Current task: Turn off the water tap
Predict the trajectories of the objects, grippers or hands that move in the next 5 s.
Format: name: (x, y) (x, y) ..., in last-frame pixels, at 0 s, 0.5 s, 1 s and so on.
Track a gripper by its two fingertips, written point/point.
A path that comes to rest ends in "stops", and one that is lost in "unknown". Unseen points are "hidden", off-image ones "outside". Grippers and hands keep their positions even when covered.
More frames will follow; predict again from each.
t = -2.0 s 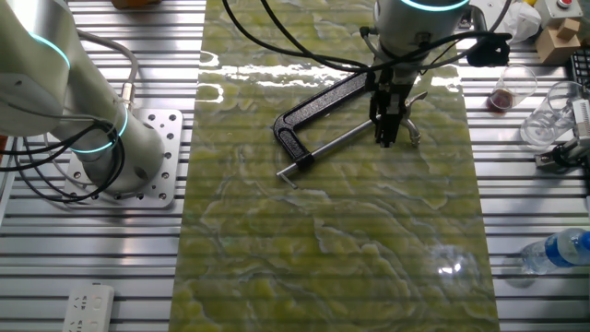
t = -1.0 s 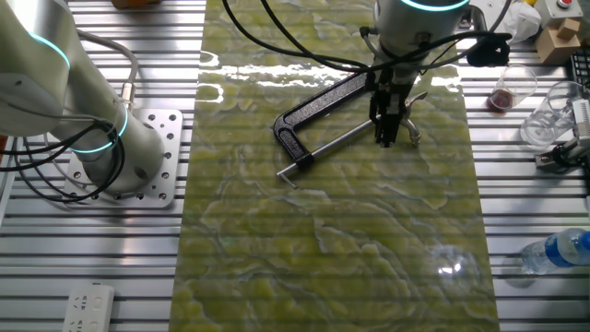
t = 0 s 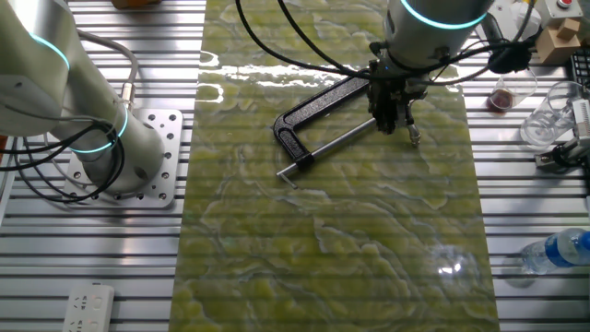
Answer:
metal water tap with lever handle: (408, 115) (408, 115) (408, 115) (408, 115) (408, 115) (408, 115) (408, 115) (408, 116) (409, 124) stops
gripper: (373, 106)/(380, 130) (378, 114)/(378, 117) (398, 97)/(398, 97) (405, 90)/(405, 90) (412, 84)/(412, 84) (415, 85)/(415, 85) (415, 89)/(415, 89) (419, 93)/(419, 93) (427, 100)/(427, 100) (429, 104)/(429, 104) (429, 107)/(429, 107)

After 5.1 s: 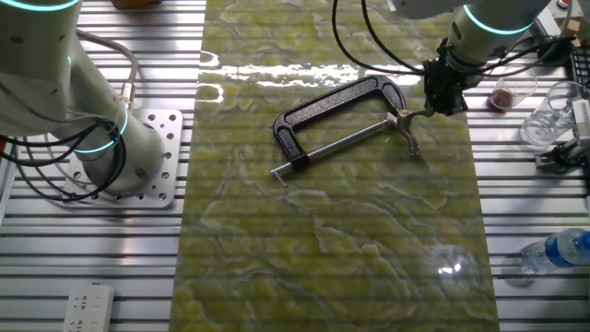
metal water tap with lever handle: (410, 127) (410, 127) (410, 128) (410, 130) (409, 133) (409, 135) (408, 136) (408, 138) (408, 140) (407, 143) (406, 146)
gripper: (429, 107)/(429, 107) (430, 109)/(430, 109) (429, 113)/(429, 113) (423, 118)/(423, 118) (424, 122)/(424, 122) (427, 127)/(427, 127) (429, 130)/(429, 130) (428, 134)/(428, 134) (436, 130)/(436, 130) (425, 140)/(425, 140) (424, 143)/(424, 143)

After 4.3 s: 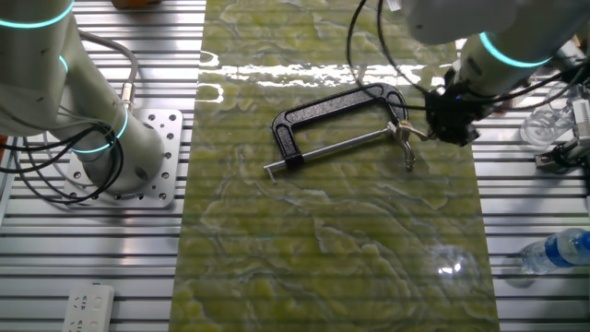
metal water tap with lever handle: (407, 141) (406, 145) (405, 149) (404, 153) (402, 158) stops
gripper: (433, 135)/(433, 135) (423, 143)/(423, 143) (423, 143)/(423, 143) (423, 149)/(423, 149) (416, 156)/(416, 156) (419, 156)/(419, 156) (425, 151)/(425, 151) (416, 145)/(423, 151) (406, 143)/(418, 151) (395, 146)/(413, 155) (394, 147)/(412, 155)

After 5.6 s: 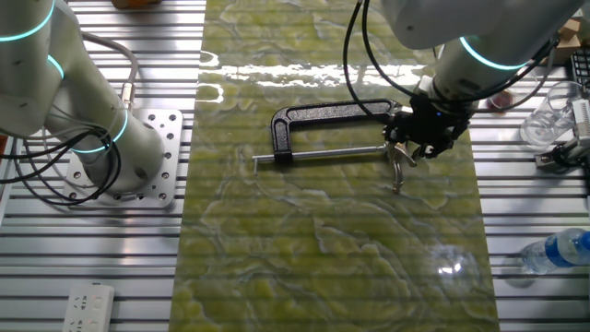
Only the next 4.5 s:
gripper: (393, 148)/(411, 156) (393, 148)/(409, 155) (396, 148)/(407, 154) (396, 148)/(408, 154) (393, 142)/(416, 155) (393, 137)/(417, 155) (394, 137)/(417, 155) (394, 137)/(417, 155) (394, 137)/(417, 155) (406, 125)/(417, 135)

